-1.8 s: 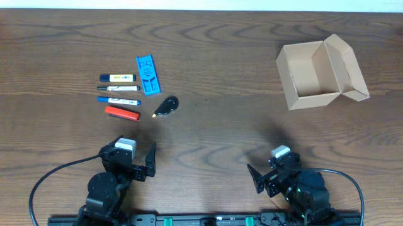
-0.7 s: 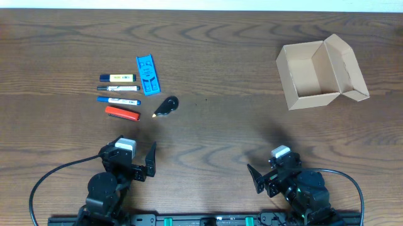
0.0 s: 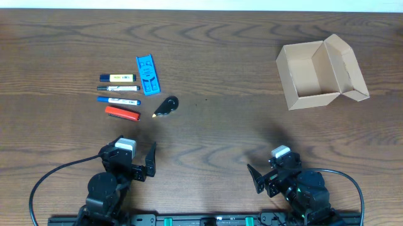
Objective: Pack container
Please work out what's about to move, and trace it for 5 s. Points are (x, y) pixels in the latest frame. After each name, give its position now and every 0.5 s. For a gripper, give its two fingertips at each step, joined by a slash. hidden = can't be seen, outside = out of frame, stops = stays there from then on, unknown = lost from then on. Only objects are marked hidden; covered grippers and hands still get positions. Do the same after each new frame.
open cardboard box: (321, 72) (321, 72) (321, 72) (321, 72) (321, 72) (322, 70) (324, 68) (324, 67) (324, 67) (307, 60) (247, 61)
robot's right gripper: (249, 166)/(275, 151) (258, 152)/(286, 151) (265, 134)/(289, 138) (301, 102)/(325, 124) (299, 79)/(319, 103) (297, 89)/(314, 112) (301, 84)/(312, 100) (305, 81)/(317, 102) (315, 81)/(326, 102) (314, 98)/(314, 98) (268, 75)/(268, 75)

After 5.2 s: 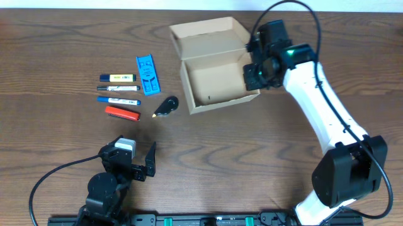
open cardboard box: (214, 65) (210, 68) (211, 77) (213, 79) (216, 80) stops
robot's left gripper: (123, 136)/(154, 143) (123, 136)/(154, 143) (123, 137)/(154, 143) (123, 137)/(154, 143) (123, 136)/(154, 143) (123, 136)/(154, 143) (123, 136)/(154, 143) (123, 136)/(154, 143) (124, 136)/(155, 144) (128, 138)/(158, 145) (123, 97)/(156, 100)
robot's right gripper: (251, 81)/(251, 81) (241, 84)/(241, 84) (240, 95)/(240, 95) (244, 96)/(244, 96) (231, 92)/(262, 92) (255, 80)/(292, 79) (271, 140)/(308, 131) (274, 158)/(310, 148) stops

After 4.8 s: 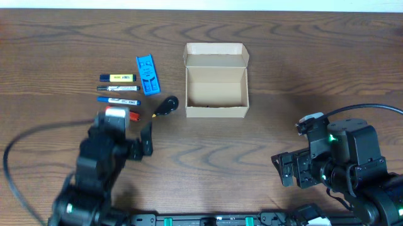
blue whiteboard eraser: (148, 75) (148, 75) (148, 75) (148, 75) (148, 75) (148, 75) (163, 78) (188, 85) (213, 91) (219, 92) (218, 93)
robot's left gripper: (116, 118)/(150, 121) (141, 88)/(171, 91) (135, 85)/(162, 80) (137, 78)/(163, 72) (139, 82)/(162, 76) (144, 81)/(157, 78) (142, 79)/(155, 76) (161, 55)/(176, 62) (205, 84)/(208, 99) (212, 85)/(212, 100) (208, 88)/(208, 102)

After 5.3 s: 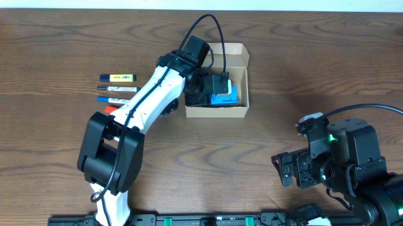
blue whiteboard eraser: (216, 96) (214, 96) (211, 97) (210, 99) (209, 103) stops
robot's left gripper: (207, 89)/(207, 102) (204, 88)/(204, 101) (203, 89)/(203, 103) (203, 86)/(203, 106) (204, 79)/(206, 101) (136, 55)/(161, 68) (86, 98)/(108, 87) (108, 123)/(125, 103) (113, 127)/(125, 106) (118, 126)/(127, 111) (121, 121)/(123, 117)

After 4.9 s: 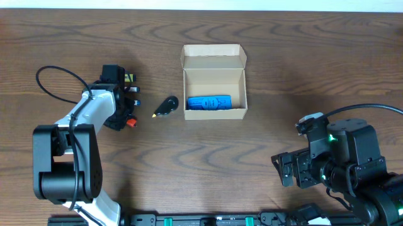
red stapler: (121, 117) (123, 118) (125, 77) hidden hidden hidden hidden (202, 89) stops
robot's left gripper: (120, 122)/(124, 116) (123, 121)/(125, 118) (139, 63)/(143, 63) (208, 74)/(210, 78) (208, 81)/(208, 85) (203, 79)/(203, 83) (205, 75)/(204, 87) (201, 64)/(206, 82) (138, 46)/(161, 65) (127, 61)/(155, 77) (136, 85)/(161, 100)

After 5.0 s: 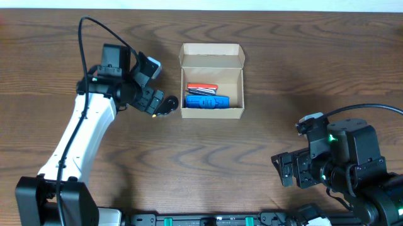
black correction tape dispenser: (166, 107) (166, 107) (166, 107) (166, 107) (166, 106) (165, 101) (168, 82) (194, 77) (207, 81) hidden hidden
robot's left gripper: (136, 85)/(161, 100) (140, 94)/(164, 107) (147, 100)/(170, 113) (153, 101)/(174, 115) (156, 103)/(172, 113) (160, 106)/(167, 110) (156, 75)/(163, 79) (192, 79)/(198, 86) (199, 81)/(203, 88) (202, 85)/(205, 93) (200, 85)/(203, 92)

